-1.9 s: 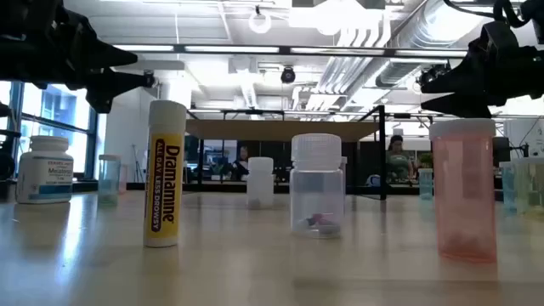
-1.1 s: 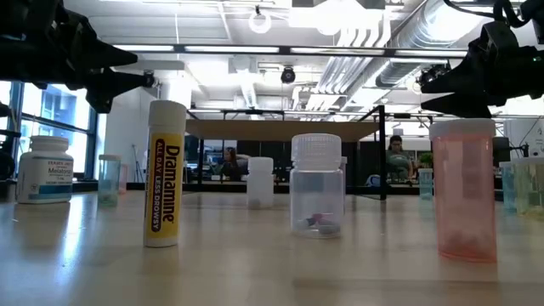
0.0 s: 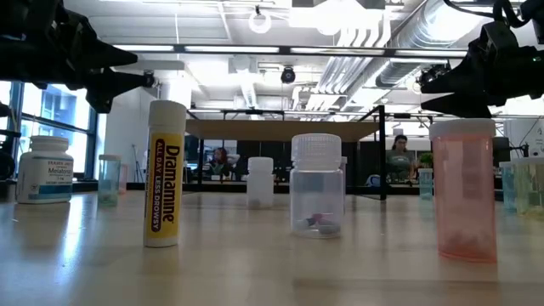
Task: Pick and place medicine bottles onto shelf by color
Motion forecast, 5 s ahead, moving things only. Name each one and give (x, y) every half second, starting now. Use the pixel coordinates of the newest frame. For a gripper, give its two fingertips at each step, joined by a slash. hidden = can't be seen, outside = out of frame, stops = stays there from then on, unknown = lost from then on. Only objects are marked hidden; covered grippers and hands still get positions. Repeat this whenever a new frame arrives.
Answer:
teal pill bottle with white cap: (108, 180) (108, 180) (108, 180) (108, 180) (108, 180) (108, 180) (108, 180) (108, 184) (103, 190) stops
robot's left gripper: (147, 80)/(138, 62) (147, 81)/(139, 62) (148, 85)/(142, 60) (148, 57)/(143, 29) (149, 44)/(145, 19) (152, 80)/(145, 64) (130, 127)/(115, 120) (127, 155)/(113, 155) (121, 166)/(105, 169) (123, 159)/(113, 162) (141, 127)/(133, 124)

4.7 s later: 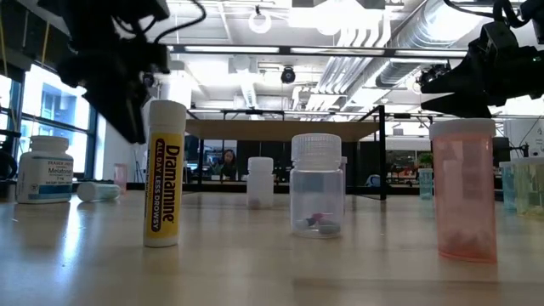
teal pill bottle with white cap: (99, 191) (99, 191) (99, 191) (99, 191) (99, 191) (99, 191) (85, 191) (49, 192) (13, 192) (5, 192) (3, 193)
white melatonin bottle: (45, 170) (45, 170) (45, 170) (45, 170) (44, 170) (43, 170) (59, 170) (100, 171) (141, 172) (149, 177) (149, 182)
robot's left gripper: (145, 143)/(136, 142) (113, 117)/(107, 111) (45, 104)/(64, 100) (37, 123)/(65, 122) (38, 136)/(65, 140) (29, 144)/(54, 152) (33, 145)/(48, 150) (66, 110)/(79, 110) (123, 61)/(130, 59) (125, 60)/(131, 58) (116, 55)/(121, 52)

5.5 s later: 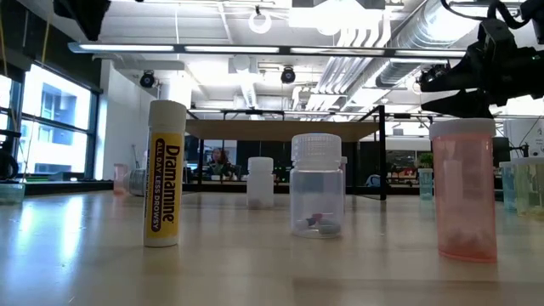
teal pill bottle with white cap: (3, 193) (3, 193) (3, 193) (3, 193) (3, 193) (3, 193) (3, 193) (23, 183) (122, 118) (191, 68) (219, 46)
robot's left gripper: (92, 40)/(94, 34) (44, 53)/(48, 42) outside outside outside outside outside outside (114, 122)/(110, 124) (184, 79)/(180, 82) (214, 56)/(209, 62)
robot's right gripper: (420, 92)/(421, 108) (420, 92)/(421, 108) (420, 92)/(421, 108) (420, 91)/(421, 107) (420, 91)/(421, 107) (420, 91)/(421, 107) (422, 87)/(421, 105) (423, 82)/(422, 103) (431, 21)/(422, 47) outside/(418, 10) outside/(386, 3)

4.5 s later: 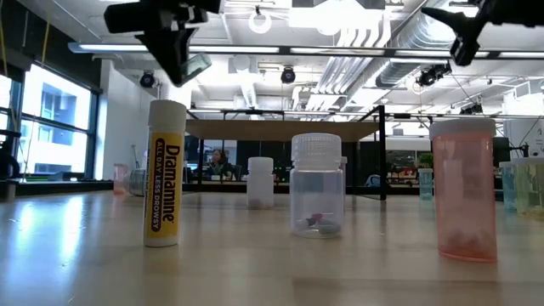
teal pill bottle with white cap: (191, 68) (219, 46) (246, 24) (266, 2) hidden hidden hidden hidden hidden hidden hidden
robot's left gripper: (184, 79)/(180, 82) (214, 56)/(209, 62) (247, 28)/(242, 35) outside/(272, 1) outside outside outside outside outside outside outside
robot's right gripper: outside/(418, 10) outside/(386, 3) outside/(359, 2) outside outside outside outside outside outside outside outside

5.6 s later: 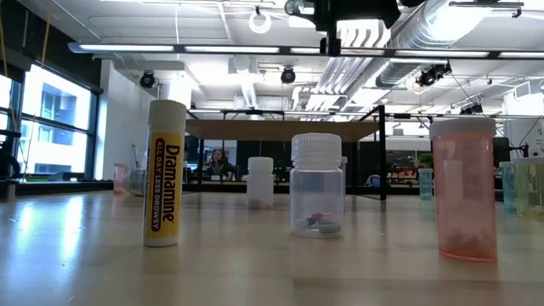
teal pill bottle with white cap: (295, 4) (296, 18) (293, 14) (270, 46) (250, 79) (249, 101) (252, 114) stops
robot's left gripper: outside outside (238, 24)/(249, 20) (237, 53)/(243, 42) (221, 38)/(223, 27) (215, 46)/(219, 38) (214, 49)/(218, 41) (215, 49)/(217, 42) (214, 49)/(217, 42) (214, 50)/(216, 44) (208, 58)/(211, 53)
robot's right gripper: (291, 3)/(291, 13) (290, 19)/(291, 26) (286, 15)/(289, 20) (261, 52)/(266, 55) (243, 81)/(248, 84) (241, 102)/(246, 104) (246, 117)/(252, 118) (248, 122)/(254, 123) (246, 119)/(255, 121) (242, 107)/(252, 109) (240, 100)/(250, 102)

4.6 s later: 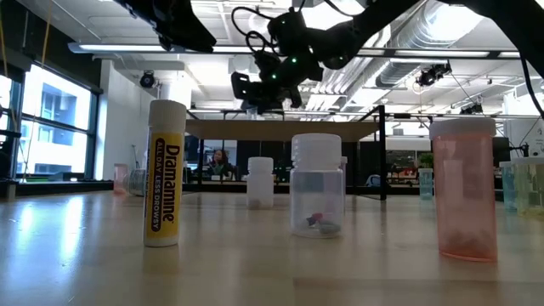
robot's left gripper: (213, 52)/(215, 45) (201, 66)/(205, 62) (191, 65)/(194, 62) (187, 66)/(190, 63) stops
robot's right gripper: (241, 106)/(251, 107) (239, 96)/(249, 97) (244, 74)/(253, 75) (261, 74)/(270, 75) (306, 79)/(313, 75) (316, 64)/(323, 61) (385, 70)/(393, 69) (426, 70)/(434, 74) (449, 95)/(454, 102) (434, 107)/(441, 117) (443, 138)/(451, 142)

